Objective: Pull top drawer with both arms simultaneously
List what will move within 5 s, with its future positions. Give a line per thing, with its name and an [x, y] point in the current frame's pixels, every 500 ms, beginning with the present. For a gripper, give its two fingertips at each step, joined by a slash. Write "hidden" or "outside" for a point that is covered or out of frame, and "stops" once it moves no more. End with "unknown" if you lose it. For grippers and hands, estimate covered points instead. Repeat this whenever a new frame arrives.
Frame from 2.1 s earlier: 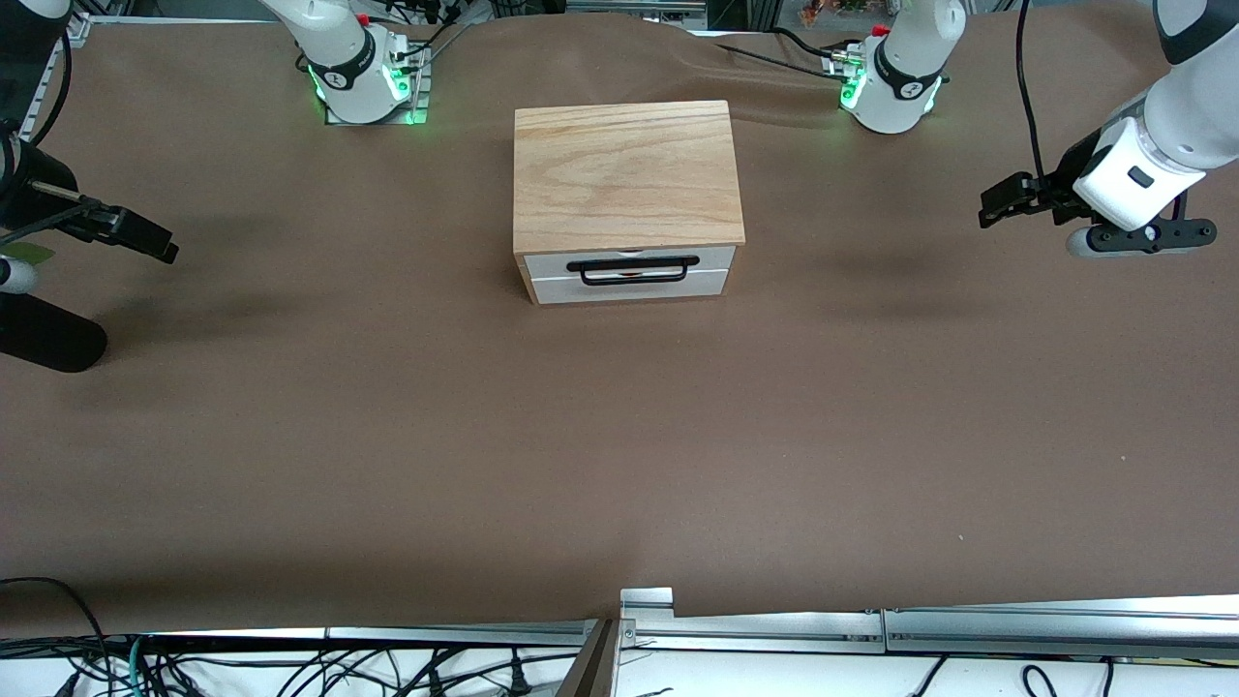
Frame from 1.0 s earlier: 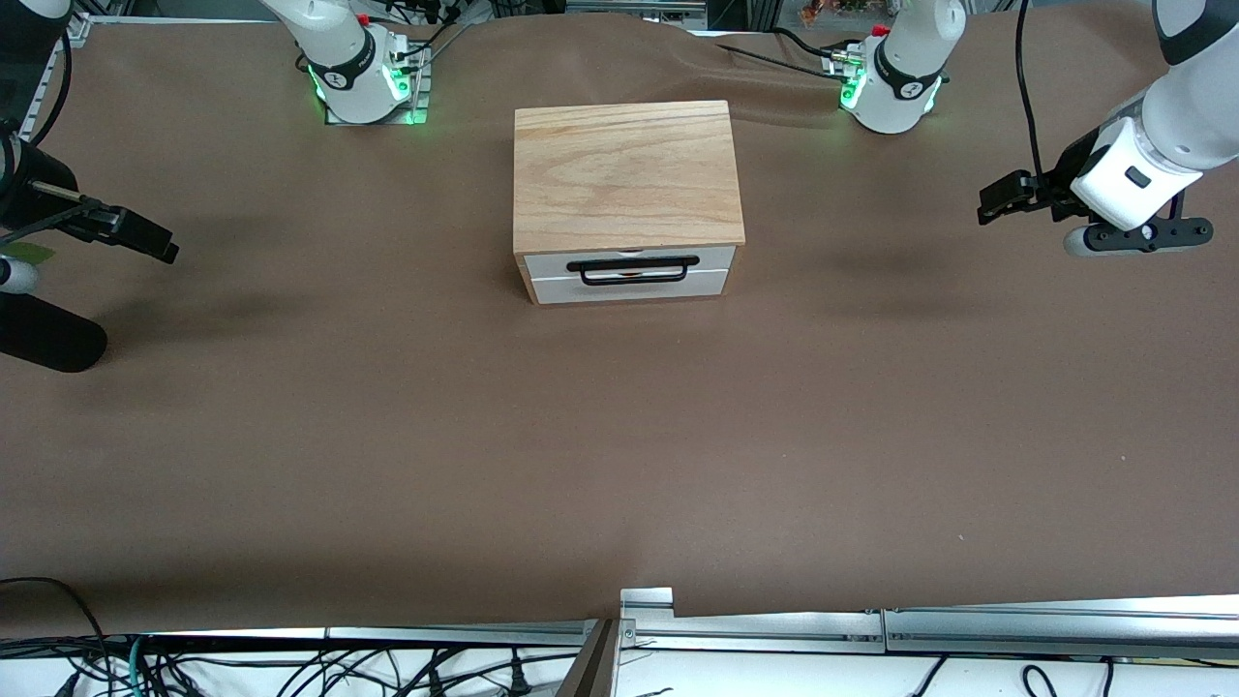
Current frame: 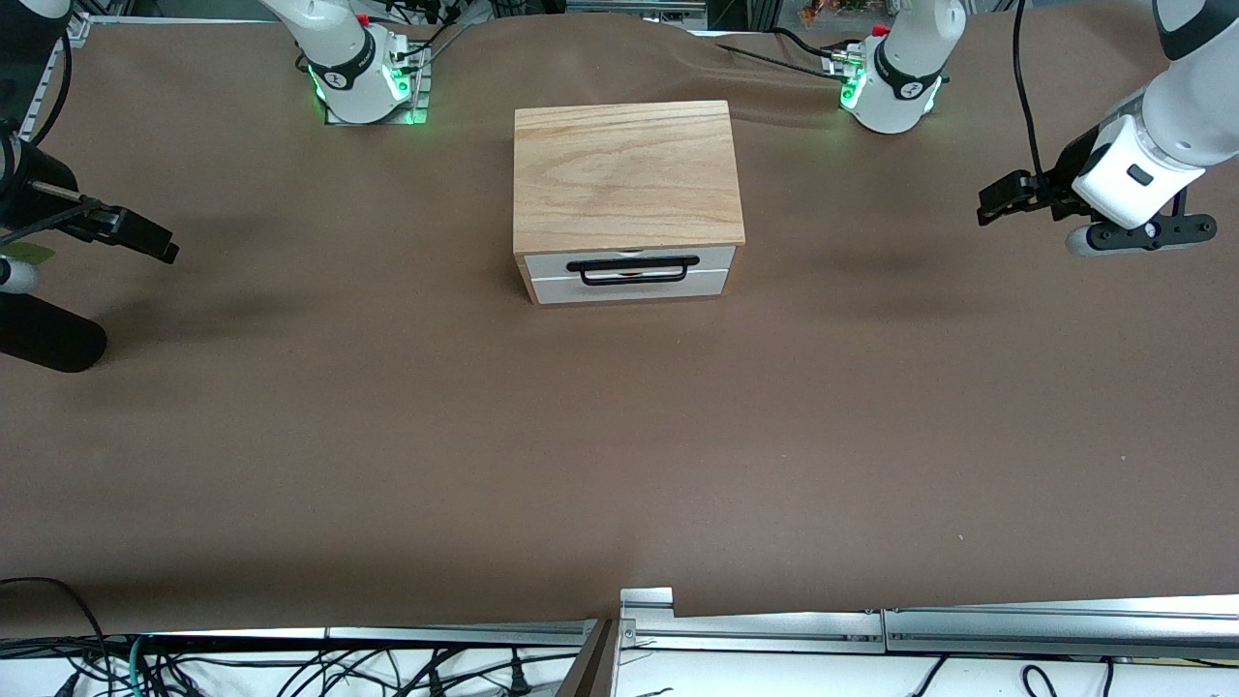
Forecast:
robot's left gripper: [981, 217]/[1049, 212] [981, 217]/[1049, 212] [981, 219]/[1049, 214] [977, 220]/[1044, 215] [973, 216]/[1041, 213] [943, 240]/[1007, 238] [889, 273]/[943, 270] [818, 262]/[864, 266] [778, 275]/[803, 292] [725, 272]/[736, 301] [699, 264]/[704, 294]
robot's right gripper: [98, 236]/[170, 256] [98, 236]/[170, 256] [103, 239]/[176, 258] [144, 254]/[215, 269] [243, 276]/[308, 278] [311, 304]/[356, 290] [374, 316]/[398, 296] [424, 317]/[425, 294] [483, 326]/[475, 301] [542, 327]/[537, 304] [578, 315]/[575, 292]

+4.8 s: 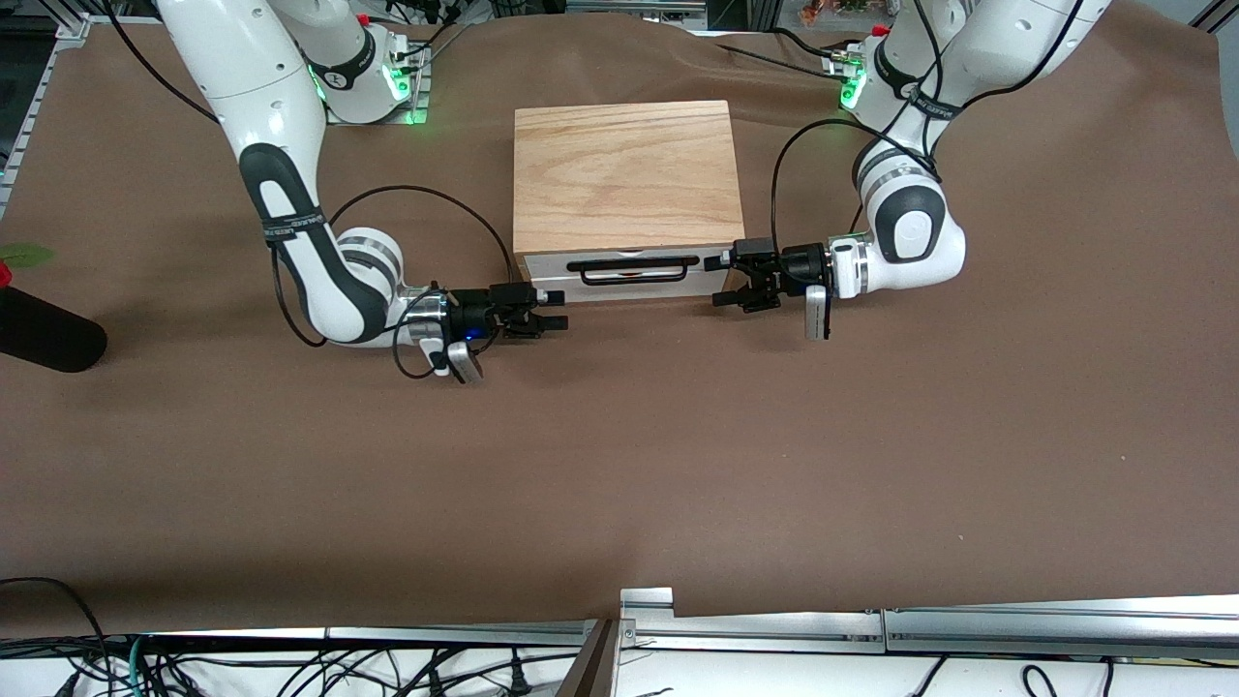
robot's left gripper: [705, 266]/[712, 298] [684, 265]/[685, 290] [663, 262]/[664, 278] [663, 267]/[664, 276] [663, 268]/[663, 273] [663, 268]/[663, 272] [663, 268]/[663, 272] [663, 269]/[663, 272] [663, 271]/[663, 273] [664, 279]/[664, 281] [665, 290]/[665, 292]
robot's right gripper: [570, 320]/[566, 297] [592, 303]/[591, 279] [601, 294]/[601, 271] [605, 288]/[605, 269] [606, 286]/[606, 270] [610, 279]/[610, 270] [611, 277]/[611, 272] [611, 278]/[611, 273] [611, 280]/[611, 275] [611, 289]/[611, 284] [612, 300]/[612, 295]

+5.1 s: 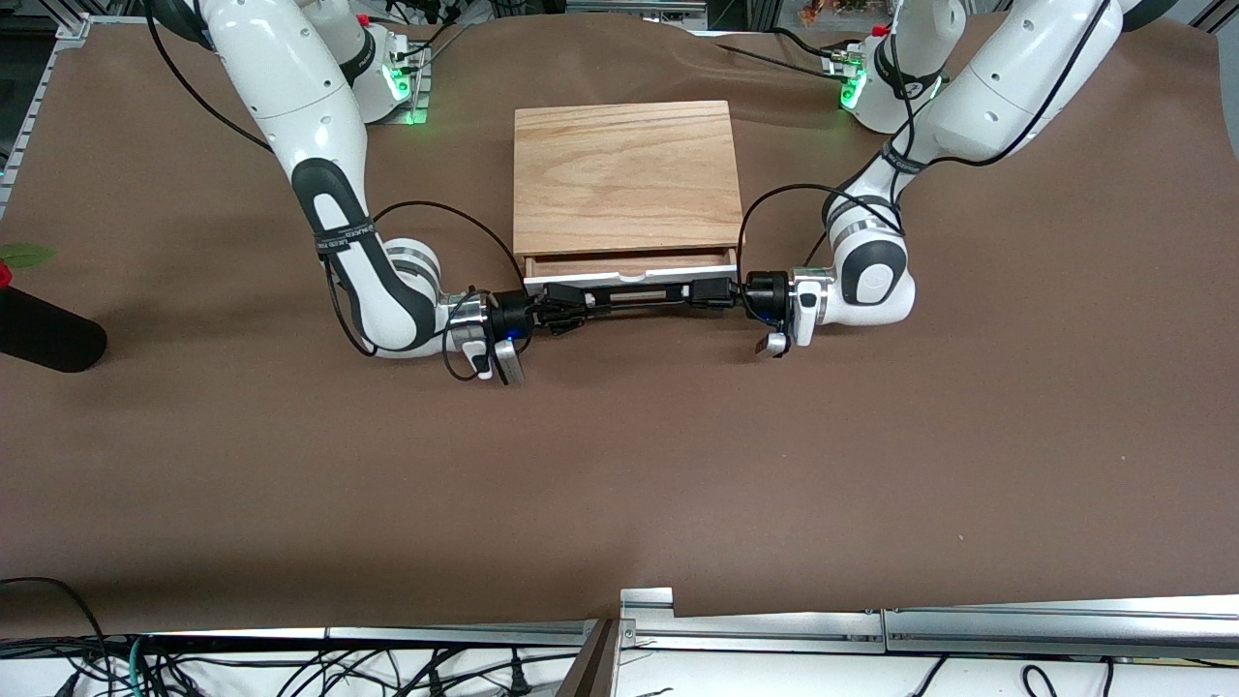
white-fronted wooden drawer with black handle: [629, 225] [629, 239] [629, 252] [631, 263] [631, 272] stops
robot's left gripper: [665, 294]/[665, 295] [665, 308]/[665, 309] [666, 319]/[666, 320] [667, 331]/[667, 331] [669, 342]/[669, 343] [671, 347]/[671, 347] [674, 347]/[674, 347] [707, 373]/[704, 364] [730, 382]/[724, 366] [802, 355]/[804, 349] [890, 309]/[920, 313]
robot's right gripper: [612, 304]/[612, 299] [612, 318]/[612, 313] [613, 329]/[613, 325] [614, 341]/[614, 337] [616, 353]/[616, 349] [618, 358]/[618, 354] [577, 397]/[577, 386] [560, 406]/[561, 386] [481, 418]/[496, 400] [402, 438]/[436, 425] [329, 444]/[379, 437]

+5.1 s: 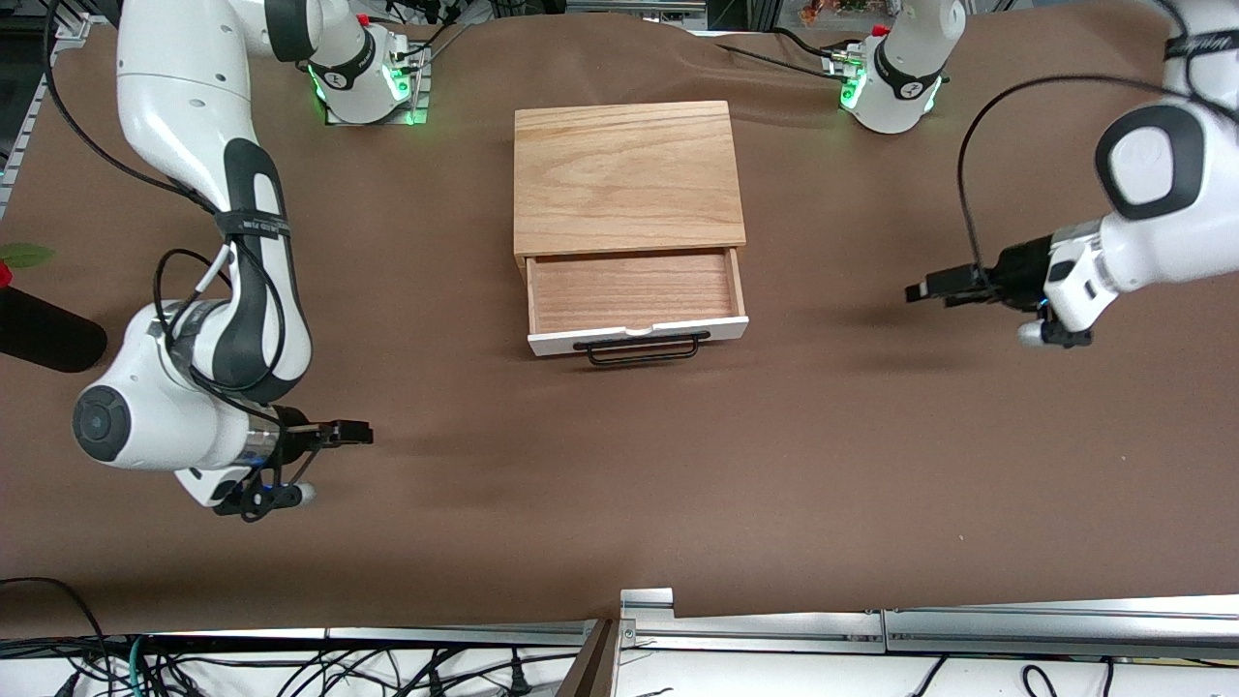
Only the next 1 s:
robot's left gripper: [909, 293]/[944, 297] [989, 235]/[1044, 242] [1058, 224]/[1137, 230]
robot's right gripper: [315, 444]/[366, 437] [154, 411]/[220, 407] [73, 302]/[145, 307]

